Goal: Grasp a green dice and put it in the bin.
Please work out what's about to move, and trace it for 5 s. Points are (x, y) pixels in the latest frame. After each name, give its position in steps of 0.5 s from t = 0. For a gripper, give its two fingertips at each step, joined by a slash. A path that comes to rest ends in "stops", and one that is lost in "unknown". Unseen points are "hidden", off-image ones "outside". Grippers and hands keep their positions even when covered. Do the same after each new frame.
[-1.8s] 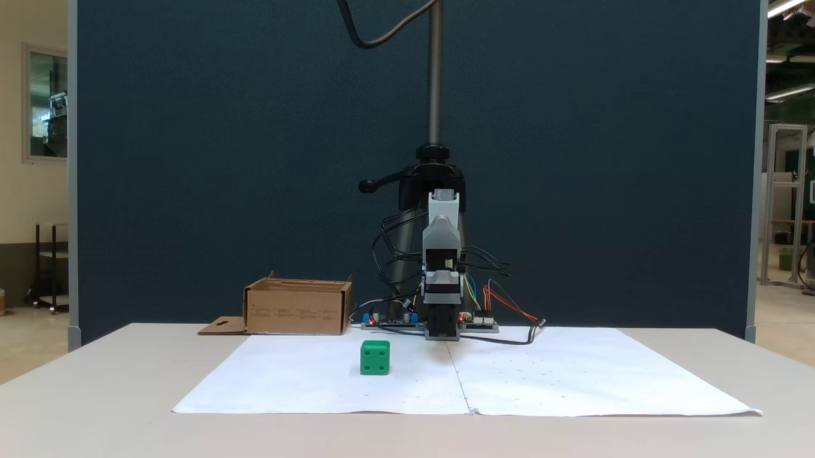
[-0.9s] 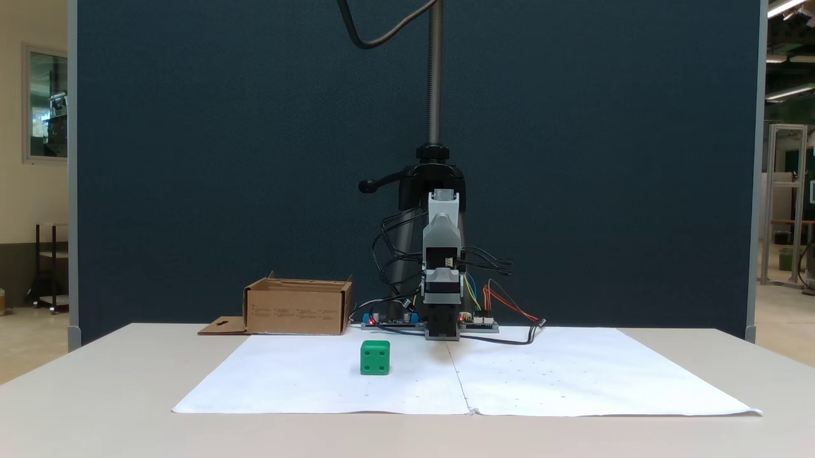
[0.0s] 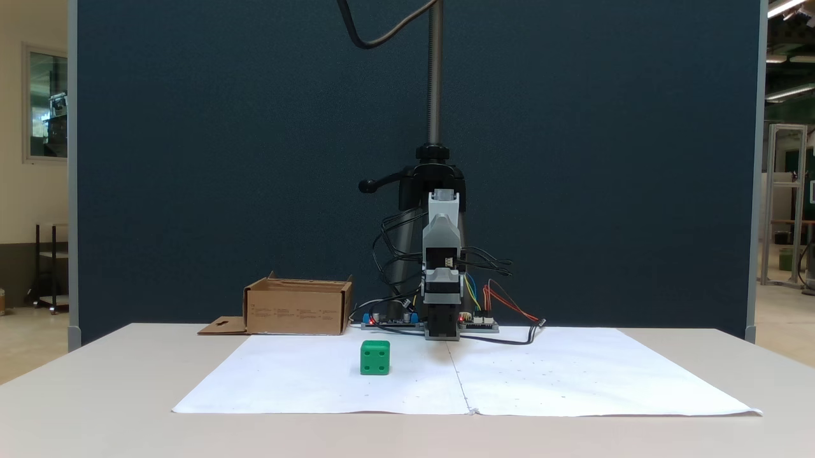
gripper: (446, 192)/(448, 228) (447, 183)/(448, 225) (448, 165)/(449, 209) (449, 259)/(449, 279) (447, 259)/(442, 272) (447, 262)/(445, 273) (413, 240)/(420, 257) (379, 266)/(389, 276) (363, 250)/(371, 264) (358, 279)/(366, 286) (357, 304)/(364, 307)

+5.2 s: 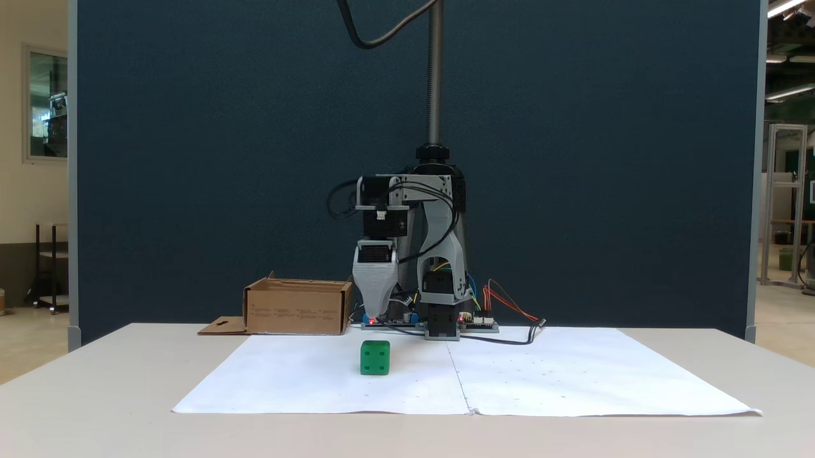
green dice: (374, 358) (374, 358) (374, 358) (374, 358) (374, 358) (374, 357) (374, 355) (376, 348) (387, 272) (333, 261) (294, 256)
gripper: (360, 311)/(365, 316) (357, 319)/(364, 322) (360, 337)/(367, 337) (359, 345)/(364, 347) (360, 365)/(365, 363) (356, 368)/(360, 369) (359, 375)/(362, 374) (358, 365)/(361, 366) (377, 273)/(384, 280) (284, 231)/(301, 241) (255, 251)/(270, 258)

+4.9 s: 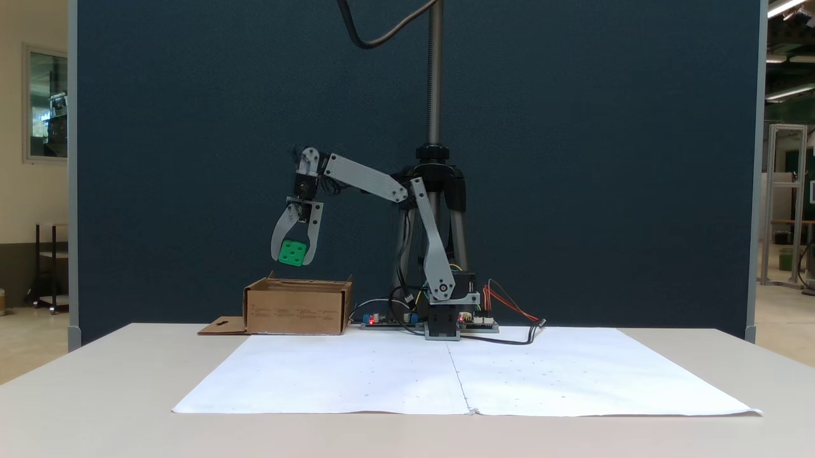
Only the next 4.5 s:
gripper: (248, 247)/(264, 255) (260, 259)/(276, 266) (220, 239)/(249, 257) (266, 183)/(292, 216) (385, 183)/(394, 220) (462, 166)/(459, 208) (463, 205)/(461, 247) (460, 265)/(458, 304) (458, 234)/(457, 274) (455, 187)/(456, 221)

